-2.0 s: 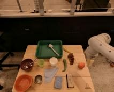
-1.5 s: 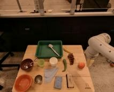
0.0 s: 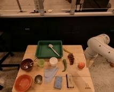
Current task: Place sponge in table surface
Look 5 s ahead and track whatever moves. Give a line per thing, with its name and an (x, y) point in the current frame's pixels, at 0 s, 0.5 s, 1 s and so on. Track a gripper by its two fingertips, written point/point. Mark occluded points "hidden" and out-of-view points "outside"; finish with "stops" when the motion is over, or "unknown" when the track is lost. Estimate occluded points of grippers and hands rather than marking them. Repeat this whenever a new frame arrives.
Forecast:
robot's right gripper: (87, 67)/(84, 54) (85, 70)/(78, 57) (81, 74)/(72, 62) (79, 77)/(69, 66) (79, 77)/(69, 66) (77, 77)/(67, 67) (74, 78)/(62, 70) (69, 81)/(57, 74) (68, 81)/(56, 75) (68, 81)/(55, 75) (66, 81)/(53, 75)

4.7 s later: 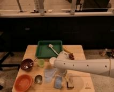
blue sponge: (58, 83) (58, 83) (58, 83) (58, 83) (58, 82) (57, 82) (57, 82) (55, 81) (54, 80) (53, 79) (53, 78)
robot's right gripper: (67, 81)/(55, 75) (65, 81)/(53, 75) (64, 82)/(52, 76) (63, 82)/(52, 77) (62, 81)/(53, 78) (58, 80)/(57, 79) (57, 79)/(56, 79) (56, 78)/(55, 78) (54, 76)/(53, 76) (52, 75)/(52, 75) (52, 74)/(51, 74)

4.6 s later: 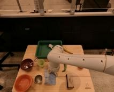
blue sponge: (52, 79) (53, 78) (55, 76) (59, 75) (64, 74) (68, 74) (69, 75) (69, 75) (69, 75) (72, 73) (74, 74)
robot's right gripper: (52, 75)/(51, 74) (52, 74)/(51, 73) (55, 72)/(54, 72) (60, 70)/(59, 70) (65, 70)/(64, 69) (69, 71)/(68, 70) (70, 71)/(69, 71) (71, 72)/(70, 71) (70, 72)/(70, 71) (73, 70)/(72, 70) (76, 70)/(76, 70)

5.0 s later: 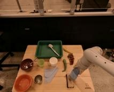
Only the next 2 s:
blue sponge: (74, 74) (77, 74) (79, 75) (79, 75) (81, 76)
robot's right gripper: (76, 70)/(76, 70) (80, 72)/(80, 71) (81, 72)/(80, 71) (81, 72)/(81, 72) (83, 74)/(82, 74)

